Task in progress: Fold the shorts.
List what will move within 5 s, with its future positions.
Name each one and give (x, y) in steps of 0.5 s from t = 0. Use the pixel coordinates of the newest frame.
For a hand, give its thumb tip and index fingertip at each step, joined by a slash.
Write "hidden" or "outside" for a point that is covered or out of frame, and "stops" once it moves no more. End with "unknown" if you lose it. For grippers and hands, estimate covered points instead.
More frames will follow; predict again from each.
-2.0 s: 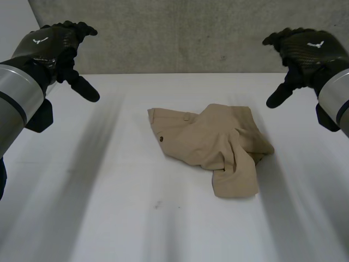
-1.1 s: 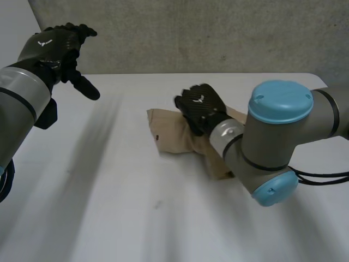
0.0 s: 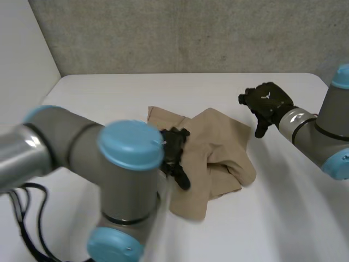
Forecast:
khaki shorts: (197, 157) (175, 151) (128, 141) (117, 140) (105, 139) (145, 124) (145, 143) (159, 150) (183, 156) (191, 159) (194, 160)
left black robot hand: (187, 187)/(188, 133) (153, 146)/(148, 108) (118, 122)/(126, 88) (137, 140)/(145, 94) (122, 134)/(127, 107) (145, 102)/(154, 75) (151, 114)/(158, 87) (146, 116)/(149, 95) (134, 145)/(136, 123) (135, 184)/(138, 143) (148, 200)/(150, 157)
right black robot hand: (258, 135)/(241, 102) (258, 146)/(240, 112) (233, 152)/(213, 117) (232, 162)/(212, 127) (232, 162)/(213, 126) (234, 138)/(223, 94) (192, 148)/(185, 110) (207, 135)/(200, 112) (251, 133)/(241, 109) (265, 171)/(251, 137) (256, 194)/(243, 158)

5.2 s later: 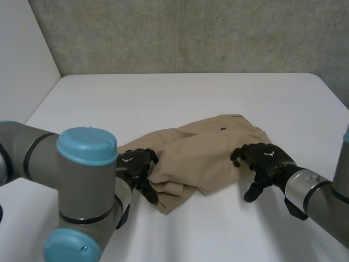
khaki shorts: (194, 160) (195, 157) (202, 155) (213, 156) (225, 156) (228, 156) (227, 156) (226, 156) (225, 156) (222, 157) (222, 151)
left black robot hand: (155, 201)/(156, 161) (156, 174)/(156, 150) (154, 148)/(155, 128) (151, 125)/(154, 99) (148, 101)/(153, 69) (157, 127)/(164, 92) (173, 188)/(184, 149) (183, 227)/(196, 186) (182, 231)/(194, 193) (183, 223)/(193, 190) (179, 193)/(185, 167)
right black robot hand: (248, 199)/(236, 164) (233, 173)/(225, 153) (232, 151)/(225, 132) (239, 130)/(232, 102) (247, 110)/(238, 73) (268, 124)/(255, 88) (296, 161)/(279, 132) (311, 178)/(294, 157) (303, 169)/(293, 156) (296, 169)/(283, 157) (297, 168)/(284, 155)

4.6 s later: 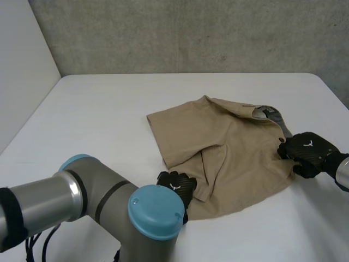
khaki shorts: (222, 157) (222, 150) (219, 143) (217, 149) (219, 151) (221, 134) (222, 136) (229, 138) (237, 140) (227, 142) (207, 145)
left black robot hand: (185, 221)/(194, 189) (177, 187)/(182, 161) (145, 166)/(148, 148) (127, 161)/(129, 147) (137, 145)/(141, 131) (148, 101)/(153, 78) (144, 93)/(148, 48) (141, 112)/(145, 63) (137, 138)/(143, 89) (145, 140)/(151, 91) (159, 126)/(167, 77)
right black robot hand: (296, 169)/(283, 157) (297, 168)/(285, 154) (306, 159)/(296, 146) (308, 162)/(299, 149) (296, 151)/(286, 135) (285, 113)/(278, 88) (288, 107)/(283, 64) (301, 115)/(295, 79) (318, 126)/(308, 103) (294, 130)/(283, 104) (242, 129)/(232, 89)

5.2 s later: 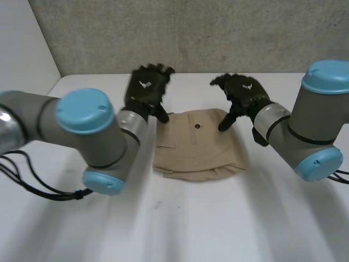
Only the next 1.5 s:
left black robot hand: (165, 120)/(173, 71) (170, 143)/(178, 100) (131, 111)/(138, 54) (82, 103)/(84, 34)
right black robot hand: (221, 128)/(212, 83) (229, 136)/(219, 96) (262, 104)/(256, 49) (292, 93)/(294, 25)

